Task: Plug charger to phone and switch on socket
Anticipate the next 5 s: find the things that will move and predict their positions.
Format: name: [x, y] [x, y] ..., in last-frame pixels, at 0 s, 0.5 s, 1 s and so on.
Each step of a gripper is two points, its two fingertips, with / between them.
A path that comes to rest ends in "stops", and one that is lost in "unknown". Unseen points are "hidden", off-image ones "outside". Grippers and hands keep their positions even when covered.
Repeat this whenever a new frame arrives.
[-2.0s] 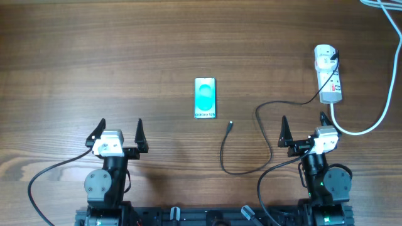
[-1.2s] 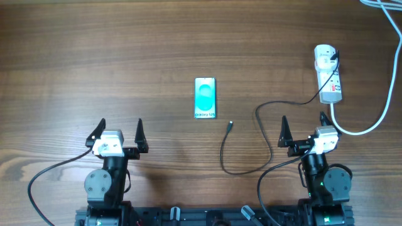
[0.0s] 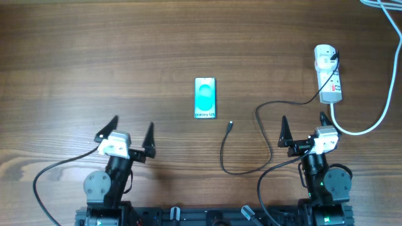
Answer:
robot's left gripper: [118, 117]/[152, 124] [129, 105]/[164, 128] [153, 92]/[185, 89] [182, 88]/[214, 84] [190, 93]/[219, 89] [191, 95]/[219, 95] [193, 93]/[220, 94] [192, 97]/[219, 97] stops

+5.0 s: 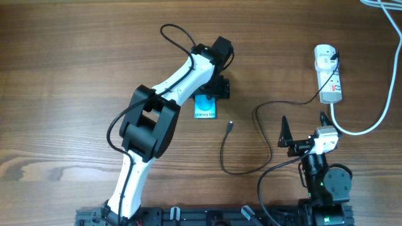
blue-screen Galaxy phone: [205, 98] [205, 98] [205, 98] [205, 98] [207, 97] [207, 96] [207, 96] [208, 93] [212, 75] [210, 62] [203, 56]
robot's left gripper: [194, 97]/[222, 98] [194, 97]/[222, 98] [194, 98]/[221, 99] [192, 101]/[219, 102] [192, 102]/[217, 104] [195, 98]/[222, 99] [198, 96]/[219, 96] [197, 99]/[216, 98] [211, 86]/[224, 70] [205, 65]/[208, 44] [200, 62]/[201, 40]

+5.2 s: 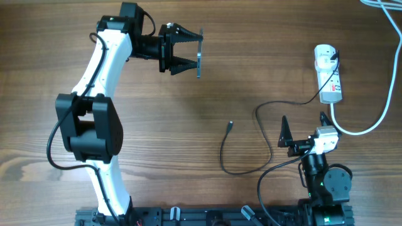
blue-screen Galaxy phone: [200, 53] [200, 53] [200, 53] [200, 53] [200, 53] [200, 53] [198, 53] [192, 50] [192, 50] [192, 53] [192, 55]
robot's left gripper: [200, 62]/[201, 40] [200, 62]/[201, 40] [200, 62]/[201, 40] [200, 62]/[201, 40] [200, 62]/[201, 40] [200, 62]/[201, 40] [199, 62]/[200, 39] [193, 59]/[193, 36] stops
robot's right gripper: [284, 117]/[319, 113] [284, 117]/[319, 113] [284, 117]/[319, 113] [284, 117]/[319, 113] [284, 117]/[319, 113] [284, 117]/[319, 113] [284, 117]/[319, 113] [284, 117]/[319, 113] [282, 118]/[315, 113] [277, 119]/[281, 123] [258, 125]/[276, 130]

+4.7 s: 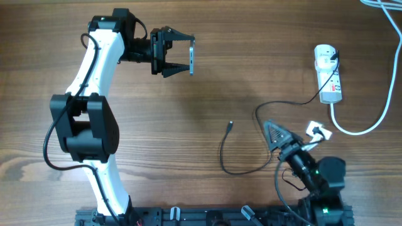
blue-screen Galaxy phone: [192, 55] [192, 55] [192, 55] hidden hidden hidden [199, 51] hidden hidden hidden hidden
robot's left gripper: [193, 65]/[193, 39] [193, 65]/[193, 39] [193, 65]/[193, 40] [195, 70]/[198, 47] [195, 69]/[198, 45] [196, 68]/[198, 44] [195, 69]/[197, 35] [196, 62]/[197, 38] [200, 62]/[201, 43] [200, 58]/[201, 47] [201, 51]/[201, 50]
robot's right gripper: [266, 122]/[276, 127] [258, 122]/[284, 124] [192, 107]/[226, 102] [175, 63]/[208, 63] [185, 63]/[203, 63] [190, 59]/[197, 60] [195, 58]/[196, 58] [213, 56]/[213, 57] [203, 55]/[203, 56] [202, 56]/[202, 57] [206, 43]/[213, 71]

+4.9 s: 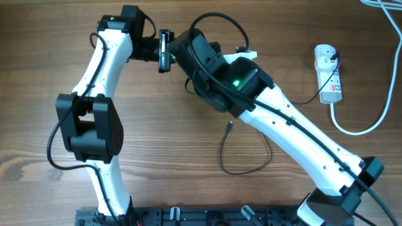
blue-screen Galaxy phone: hidden [193, 57] [141, 65] [123, 68] stops
robot's left gripper: [201, 53]/[201, 52] [194, 57]/[194, 57] [135, 63]/[136, 63] [123, 66]/[124, 65] [123, 65]/[123, 65] stops
robot's right gripper: [201, 49]/[204, 69] [272, 60]/[308, 81] [237, 88]/[272, 96] [226, 112]/[260, 116] [221, 128]/[249, 136] [225, 129]/[242, 135] [224, 128]/[238, 134] [225, 131]/[238, 136] [220, 133]/[231, 138] [226, 134]/[234, 137] [228, 134]/[232, 135]

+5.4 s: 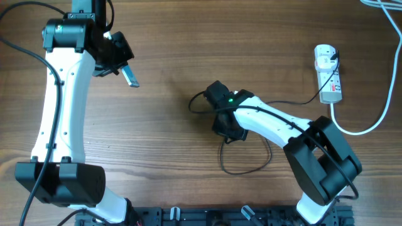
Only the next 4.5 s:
blue-screen Galaxy phone: [123, 65] [123, 65] [154, 36] [195, 40] [200, 43] stops
black charger cable: [263, 132] [263, 132] [257, 126] [258, 119] [258, 115] stops
robot's left gripper: [123, 63]/[123, 62] [123, 63]/[123, 62] [156, 33]/[157, 33] [196, 40]/[196, 40] [198, 46]/[199, 46] [203, 45]/[203, 45] stops
robot's right gripper: [228, 133]/[231, 134] [228, 132]/[230, 132] [204, 119]/[205, 119] [198, 107]/[198, 107] [203, 97]/[203, 97] stops

